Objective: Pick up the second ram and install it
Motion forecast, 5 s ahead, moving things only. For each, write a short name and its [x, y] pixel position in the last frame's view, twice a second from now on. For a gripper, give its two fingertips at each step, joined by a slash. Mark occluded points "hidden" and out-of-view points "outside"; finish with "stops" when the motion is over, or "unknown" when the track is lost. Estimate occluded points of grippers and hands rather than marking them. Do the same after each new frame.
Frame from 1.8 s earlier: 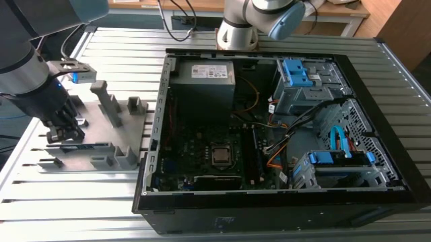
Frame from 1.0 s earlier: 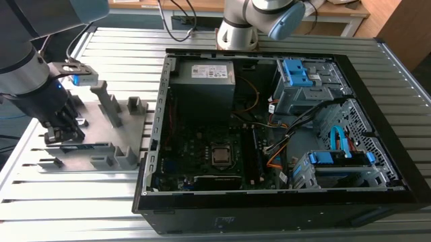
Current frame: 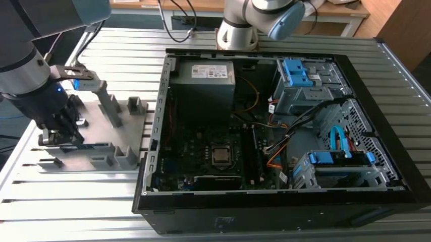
gripper: [78, 142]/[78, 142] [78, 143]/[77, 143] [78, 143]/[78, 143] [77, 143]/[77, 143] [79, 141]/[76, 145] [80, 138]/[75, 148] [80, 138]/[76, 148] [82, 140]/[77, 150] [83, 142]/[79, 151] [83, 141]/[79, 151] [82, 143]/[80, 148]

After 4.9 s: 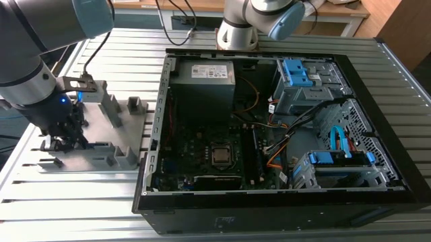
green RAM stick: [79, 147] [80, 146] [80, 146] [80, 145] [80, 144] [80, 144] [79, 142] [77, 140] [76, 138] [75, 136] [73, 135]
gripper: [82, 143]/[80, 149] [82, 144]/[81, 146] [82, 144]/[81, 145] [82, 143]/[81, 145] [82, 143]/[82, 144] [82, 142]/[81, 144] [81, 141]/[80, 142] [79, 139]/[79, 140] [78, 137]/[77, 138] [77, 136]/[76, 137] [76, 134]/[75, 136]

